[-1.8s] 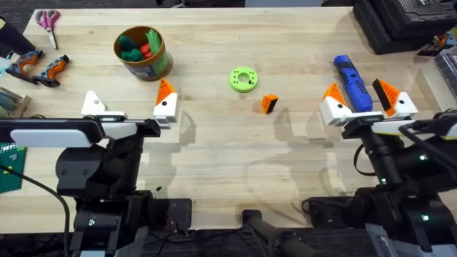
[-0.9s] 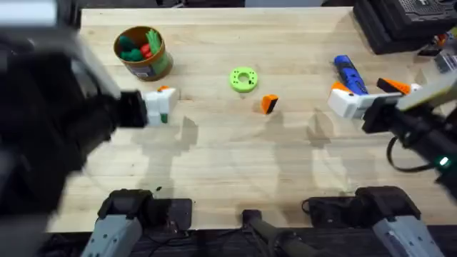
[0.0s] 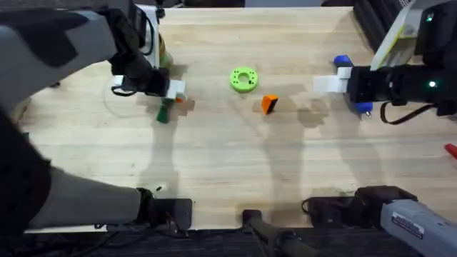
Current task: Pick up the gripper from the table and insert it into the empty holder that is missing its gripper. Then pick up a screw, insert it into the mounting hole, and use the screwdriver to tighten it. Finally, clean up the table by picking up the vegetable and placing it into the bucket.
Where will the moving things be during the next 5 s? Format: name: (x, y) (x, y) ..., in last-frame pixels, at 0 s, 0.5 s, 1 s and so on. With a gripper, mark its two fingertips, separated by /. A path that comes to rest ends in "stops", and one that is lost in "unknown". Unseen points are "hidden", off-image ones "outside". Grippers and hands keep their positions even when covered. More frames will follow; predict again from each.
robot's left gripper: (148, 95)/(179, 97) (163, 100)/(168, 101) (153, 103)/(182, 105) (143, 55)/(181, 57) (155, 36)/(195, 42) (170, 74)/(204, 91) (180, 88)/(212, 110) (194, 96)/(222, 124) stops
robot's right gripper: (318, 84)/(351, 83) (317, 89)/(350, 88) (317, 89)/(350, 88) (317, 89)/(350, 88) (317, 89)/(350, 88) (317, 89)/(350, 88) (317, 89)/(350, 88) (317, 89)/(350, 88) (317, 89)/(350, 88) (317, 82)/(350, 81) (292, 92)/(322, 84)

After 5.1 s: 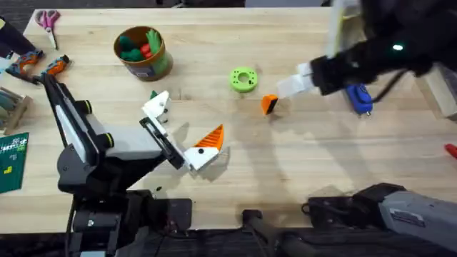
orange gripper finger with black pad: (269, 104) (269, 104) (269, 104) (269, 105) (269, 106) (259, 99) (249, 92) (234, 95) (216, 104) (198, 113) (196, 108)
robot's left gripper: (197, 98)/(223, 126) (197, 98)/(223, 126) (197, 98)/(223, 126) (197, 98)/(223, 126) (197, 98)/(223, 126) (199, 100)/(224, 128) (203, 103)/(227, 133) (205, 105)/(229, 137) stops
robot's right gripper: (282, 91)/(312, 81) (259, 109)/(285, 93) (262, 107)/(286, 94) (264, 102)/(282, 94) (274, 99)/(274, 99) (261, 70)/(261, 70) (259, 71)/(259, 71) (246, 87)/(246, 87) (222, 106)/(222, 106) (211, 104)/(211, 104) (209, 99)/(209, 99)

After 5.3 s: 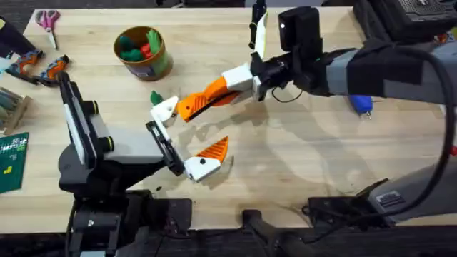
orange gripper finger with black pad: (195, 106) (190, 106) (186, 109) (179, 106) (173, 105) (171, 104) (175, 106) (182, 109) stops
robot's left gripper: (206, 106)/(229, 137) (204, 104)/(227, 135) (204, 105)/(227, 135) (203, 103)/(227, 134) (197, 99)/(223, 127) (196, 99)/(223, 126) (197, 99)/(223, 127) (206, 107)/(229, 138) stops
robot's right gripper: (208, 97)/(208, 97) (201, 99)/(201, 99) (196, 100)/(196, 100) (189, 96)/(189, 96) (179, 96)/(179, 96) (178, 95)/(178, 95) (178, 96)/(179, 97) (181, 97)/(184, 102) (206, 75)/(211, 88) (234, 38)/(242, 52) (252, 75)/(275, 70)

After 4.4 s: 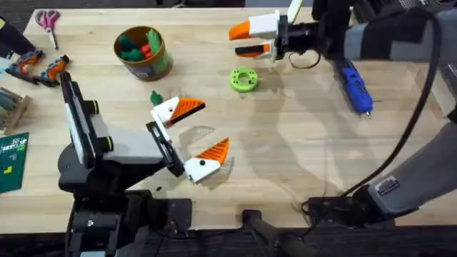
small black screw: (250, 82) (250, 82) (250, 82) (250, 82) hidden hidden hidden hidden hidden hidden (247, 61)
robot's right gripper: (232, 37)/(237, 51) (250, 70)/(272, 70) (241, 71)/(269, 58) (243, 77)/(270, 65) (242, 85)/(256, 78) (239, 85)/(253, 78) (242, 84)/(251, 79) (243, 85)/(252, 81) (248, 82)/(248, 82) (251, 84)/(251, 84) (245, 53)/(245, 53)

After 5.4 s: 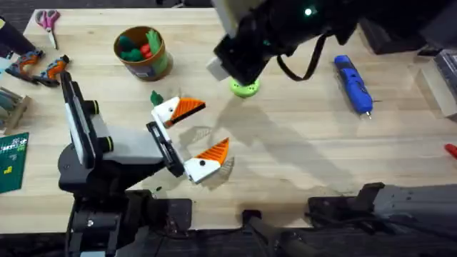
robot's right gripper: (216, 65)/(216, 65) (173, 82)/(173, 82) (156, 100)/(156, 100) (163, 100)/(163, 100) (165, 104)/(165, 104) (167, 102)/(167, 102) (168, 102)/(168, 102) (167, 101)/(167, 101) (167, 102)/(167, 102) (167, 105)/(167, 105) (169, 105)/(169, 105)

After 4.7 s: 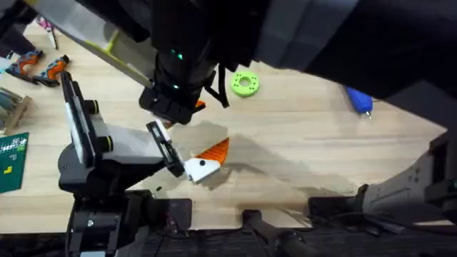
orange gripper finger with black pad: (184, 111) (184, 111) (184, 111) (184, 111) (183, 110) (184, 110) (184, 111) (184, 111) (187, 114) (196, 126) (196, 126)
small black screw: hidden hidden hidden hidden hidden hidden hidden (171, 109) (173, 113) (181, 127) (181, 127)
robot's left gripper: (207, 107)/(229, 139) (207, 107)/(229, 139) (207, 107)/(229, 139) (207, 107)/(229, 139) (207, 107)/(229, 139) (207, 108)/(229, 139) (207, 108)/(229, 139) (207, 108)/(229, 139) (212, 114)/(224, 132) (218, 123)/(218, 123) (218, 123)/(218, 123)
robot's right gripper: (167, 105)/(167, 105) (169, 105)/(169, 105) (168, 105)/(168, 105) (170, 105)/(170, 105) (168, 106)/(168, 106) (168, 109)/(170, 105) (170, 107)/(180, 89) (178, 78)/(206, 42) (181, 76)/(211, 40) (272, 38)/(311, 18) (310, 66)/(346, 60)

